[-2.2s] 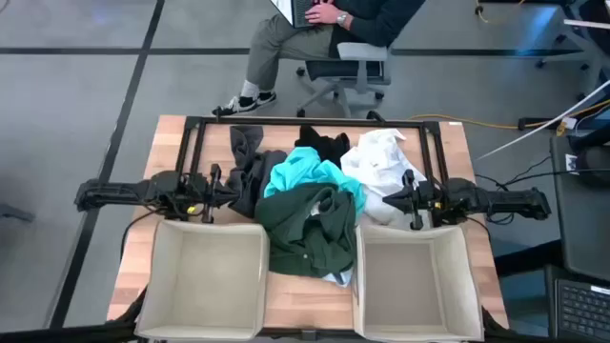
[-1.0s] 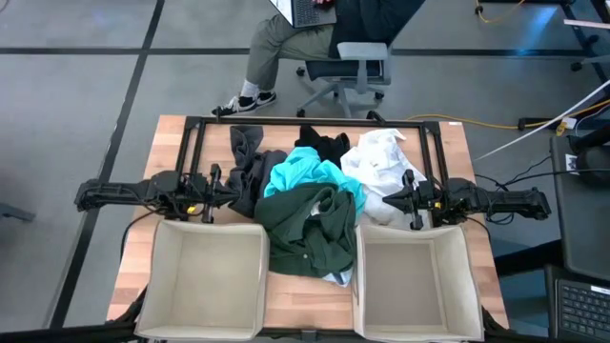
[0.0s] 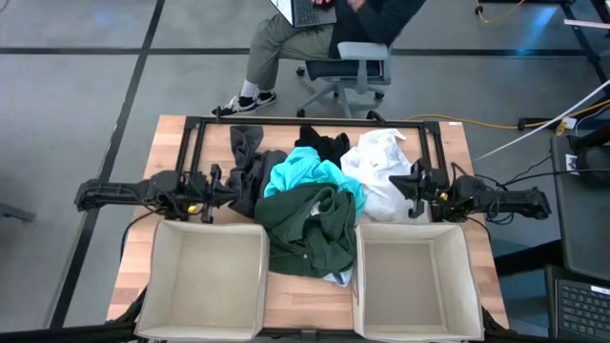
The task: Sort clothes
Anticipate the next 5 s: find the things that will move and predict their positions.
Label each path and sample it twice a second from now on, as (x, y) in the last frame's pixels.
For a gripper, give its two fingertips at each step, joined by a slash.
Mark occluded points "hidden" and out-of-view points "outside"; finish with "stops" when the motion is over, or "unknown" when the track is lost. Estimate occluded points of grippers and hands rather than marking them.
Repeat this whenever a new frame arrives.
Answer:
white shirt: (386, 179) (386, 179) (386, 179) (386, 179) (386, 179) (386, 179) (386, 178) (385, 176) (381, 163) (378, 150) (376, 144)
robot's left gripper: (241, 195)/(241, 195) (240, 190)/(240, 190) (240, 188)/(240, 188) (242, 191)/(242, 191) (242, 191)/(242, 191) (238, 182)/(238, 182) stops
robot's right gripper: (390, 178)/(390, 177) (389, 150)/(389, 149) (381, 130)/(383, 129) (366, 157)/(377, 144) (366, 171)/(377, 159) (365, 177)/(375, 165) (363, 177)/(367, 173) (366, 162)/(366, 162) (372, 136)/(372, 135) (379, 116)/(380, 115) (389, 115)/(390, 114)

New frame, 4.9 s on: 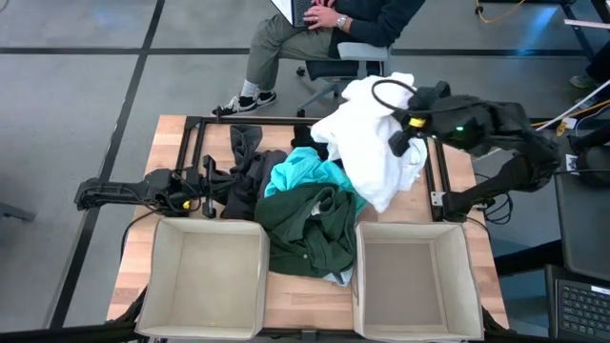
white shirt: (375, 140) (380, 159) (390, 184) (393, 217) (398, 252) (395, 270) (389, 274) (393, 271) (401, 271) stops
robot's right gripper: (388, 109)/(389, 108) (399, 128)/(400, 126) (414, 157)/(414, 155) (415, 196)/(415, 193) (430, 238)/(430, 236) (419, 267)/(419, 265) (412, 269)/(412, 268) (414, 256)/(415, 255) (420, 260)/(425, 256) (426, 274)/(438, 264) (401, 230)/(412, 222)

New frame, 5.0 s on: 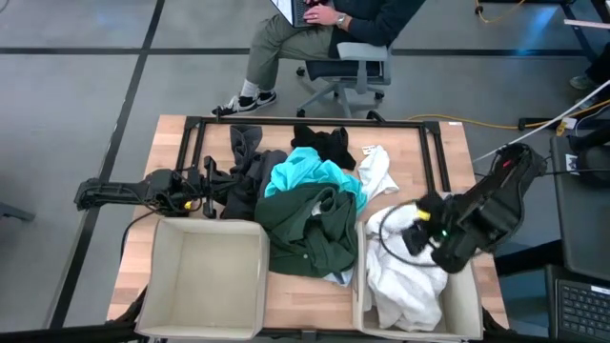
robot's right gripper: (401, 230)/(412, 222) (393, 210)/(405, 202) (384, 225)/(392, 215) (390, 221)/(390, 220) (389, 223)/(389, 223) (393, 259)/(394, 258) (392, 261)/(393, 260) (395, 276)/(406, 267) (383, 230)/(395, 218) (379, 156)/(394, 148) (389, 151)/(404, 143)

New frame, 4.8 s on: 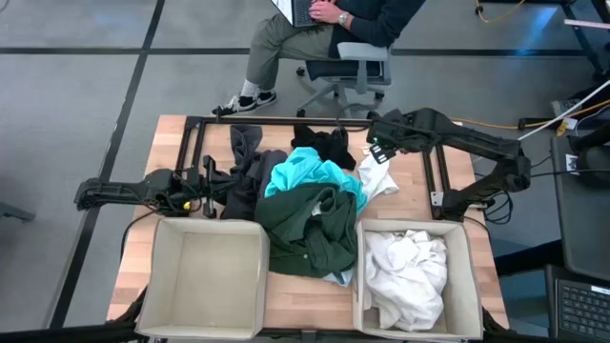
small white cloth: (376, 174) (376, 174) (376, 174) (377, 175) (379, 178) (381, 173) (379, 151) (376, 154) (382, 199) (395, 242) (401, 253)
robot's right gripper: (389, 144)/(405, 136) (378, 167)/(392, 160) (374, 167)/(388, 164) (374, 171)/(387, 168) (382, 172)/(382, 172) (381, 157)/(382, 156) (381, 137)/(382, 137) (381, 136)/(382, 135) (383, 185)/(384, 184) (397, 233)/(397, 232) (408, 237)/(411, 235)

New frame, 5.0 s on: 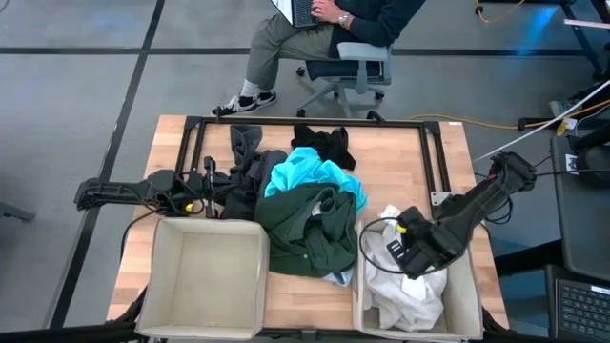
robot's left gripper: (240, 184)/(240, 184) (240, 184)/(240, 184) (240, 184)/(240, 184) (240, 184)/(240, 184) (240, 184)/(240, 184) (240, 183)/(240, 184) (230, 166)/(230, 170) (283, 160)/(286, 174) (316, 191)/(318, 205) (321, 210)/(322, 224) (328, 213)/(328, 223)
robot's right gripper: (408, 237)/(411, 235) (409, 249)/(423, 240) (389, 234)/(402, 224) (359, 202)/(370, 188) (330, 193)/(335, 177) (325, 207)/(326, 191) (326, 202)/(327, 185) (345, 189)/(349, 172) (369, 188)/(374, 172) (358, 200)/(360, 185) (354, 197)/(357, 181)

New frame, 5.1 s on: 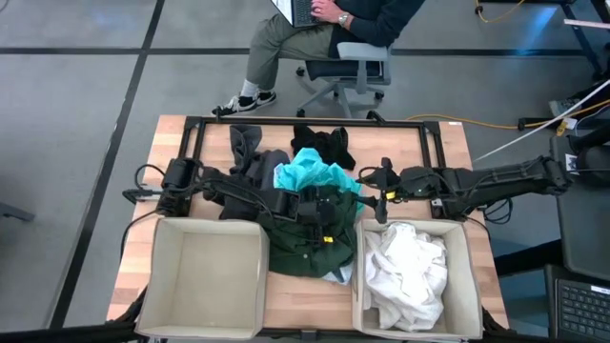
dark green shirt: (309, 232) (307, 222) (304, 199) (293, 162) (263, 133) (229, 146) (210, 189) (207, 237) (230, 273) stops
robot's left gripper: (328, 214)/(328, 221) (326, 196)/(326, 196) (312, 165)/(312, 165) (282, 121)/(282, 122) (231, 87)/(232, 88) (195, 120)/(195, 122) (176, 156)/(175, 159) (184, 217)/(183, 219) (215, 266)/(215, 267) stops

